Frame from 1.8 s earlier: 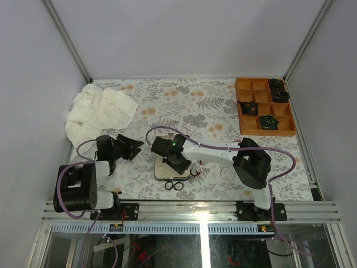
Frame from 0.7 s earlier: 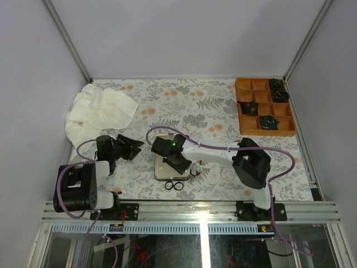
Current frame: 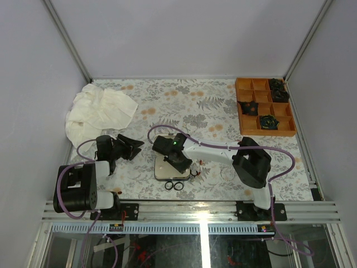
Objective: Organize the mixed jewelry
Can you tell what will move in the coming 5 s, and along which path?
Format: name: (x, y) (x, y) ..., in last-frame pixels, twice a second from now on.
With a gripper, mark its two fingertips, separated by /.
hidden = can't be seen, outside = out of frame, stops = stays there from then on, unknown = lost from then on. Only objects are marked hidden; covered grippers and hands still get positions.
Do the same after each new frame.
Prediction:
robot's left gripper: (142, 147)/(144, 142) (142, 148)/(144, 143) (142, 149)/(144, 143) (141, 141)/(141, 135) (141, 142)/(140, 136) (142, 139)/(141, 133) stops
robot's right gripper: (185, 171)/(187, 168) (184, 172)/(186, 169) (182, 172)/(185, 169) (181, 173)/(184, 171) (180, 178)/(183, 175) (182, 171)/(185, 169) (186, 170)/(188, 168) (186, 171)/(189, 169) (184, 173)/(187, 171) stops

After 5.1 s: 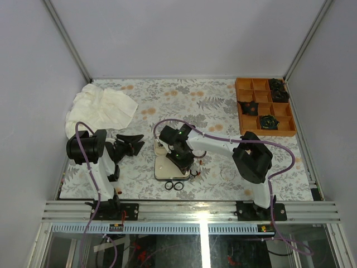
robot's left gripper: (143, 139)/(142, 134) (144, 139)/(143, 134) (144, 139)/(143, 134) (144, 139)/(143, 134) (144, 139)/(143, 134) (144, 139)/(143, 134) (144, 132)/(143, 127) (138, 111)/(139, 105) (134, 119)/(138, 110) (132, 124)/(139, 114) (134, 131)/(142, 121)
robot's right gripper: (184, 174)/(186, 171) (184, 174)/(187, 172) (184, 174)/(187, 171) (184, 173)/(187, 171) (183, 172)/(187, 168) (182, 171)/(189, 164) (182, 162)/(193, 154) (189, 156)/(195, 152) (198, 156)/(206, 152) (200, 155)/(207, 152) (195, 160)/(202, 157)

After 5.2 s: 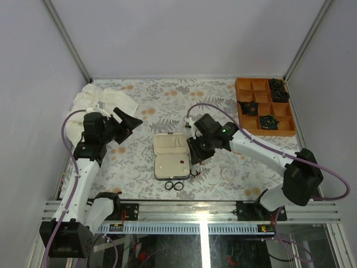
robot's right gripper: (192, 163)/(198, 161) (186, 171)/(192, 168) (185, 169)/(191, 165) (184, 164)/(192, 160) (184, 162)/(193, 156) (184, 164)/(192, 158) (185, 158)/(191, 155) (181, 166)/(188, 161) (183, 168)/(187, 165) (190, 164)/(192, 163) (201, 163)/(207, 160)

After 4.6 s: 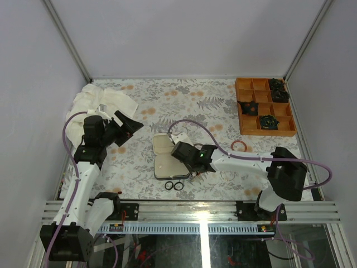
robot's right gripper: (192, 164)/(194, 163) (201, 163)/(207, 160) (195, 166)/(200, 164) (192, 168)/(199, 164) (192, 168)/(195, 166) (195, 163)/(196, 163) (192, 164)/(198, 161) (192, 166)/(196, 164) (190, 169)/(196, 165) (191, 167)/(194, 166) (194, 161)/(196, 160)

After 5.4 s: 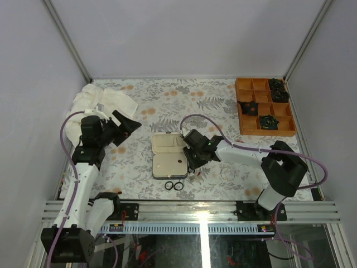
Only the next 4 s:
robot's right gripper: (191, 167)/(196, 165) (190, 170)/(196, 167) (189, 166)/(195, 164) (191, 164)/(195, 162) (197, 156)/(197, 156) (206, 155)/(211, 154) (199, 159)/(202, 158) (194, 161)/(198, 160) (196, 160)/(199, 159)

